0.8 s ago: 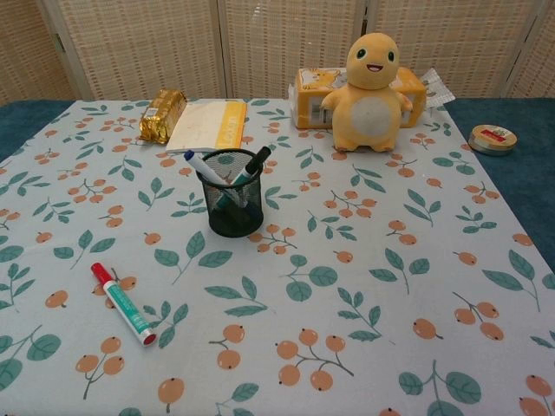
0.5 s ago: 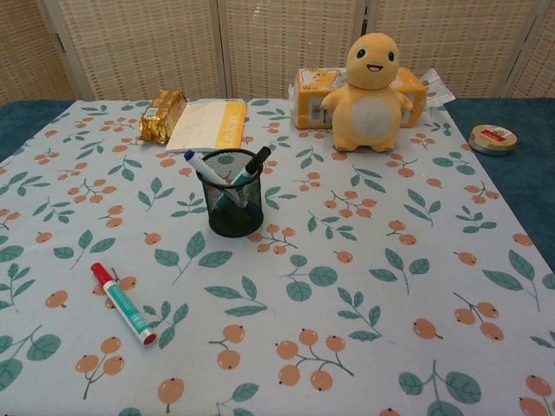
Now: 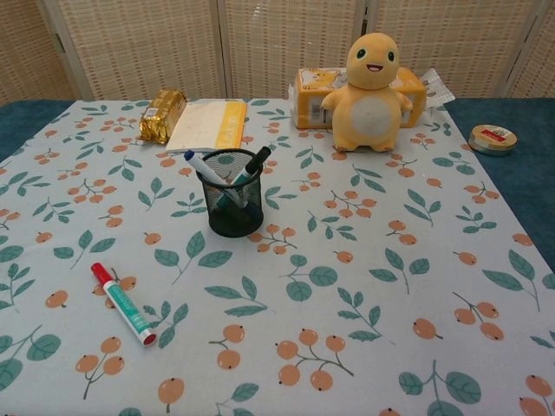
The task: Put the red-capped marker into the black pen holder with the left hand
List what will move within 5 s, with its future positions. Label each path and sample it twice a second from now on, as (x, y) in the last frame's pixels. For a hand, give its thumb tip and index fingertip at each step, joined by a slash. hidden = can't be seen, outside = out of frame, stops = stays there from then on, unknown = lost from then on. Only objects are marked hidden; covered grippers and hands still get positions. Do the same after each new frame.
red-capped marker: (123, 303) (123, 303) (123, 303) (123, 303) (123, 303) (123, 303) (123, 303) (126, 296) (126, 228) (157, 102) (221, 66)
left robot hand: outside outside outside (41, 271)/(63, 253) (76, 291)/(104, 275) (111, 313)/(138, 298) (127, 330)/(152, 319) (130, 322)/(151, 308) (133, 241)/(147, 219) (169, 80)/(172, 58) (234, 30)/(227, 7)

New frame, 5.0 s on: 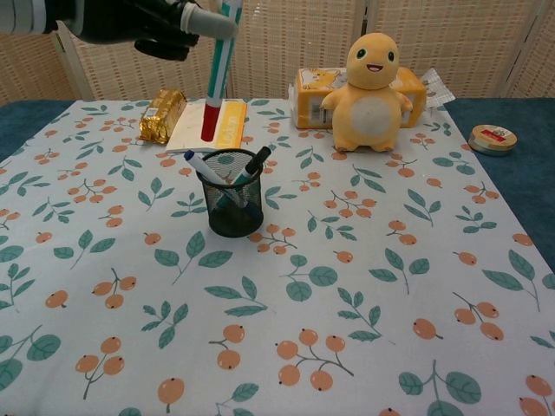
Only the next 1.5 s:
red-capped marker: (221, 66) (240, 102) (244, 154) (239, 180)
left robot hand: (234, 30)/(227, 7) (252, 74)/(247, 54) (253, 106)/(256, 86) (170, 100)/(192, 51)

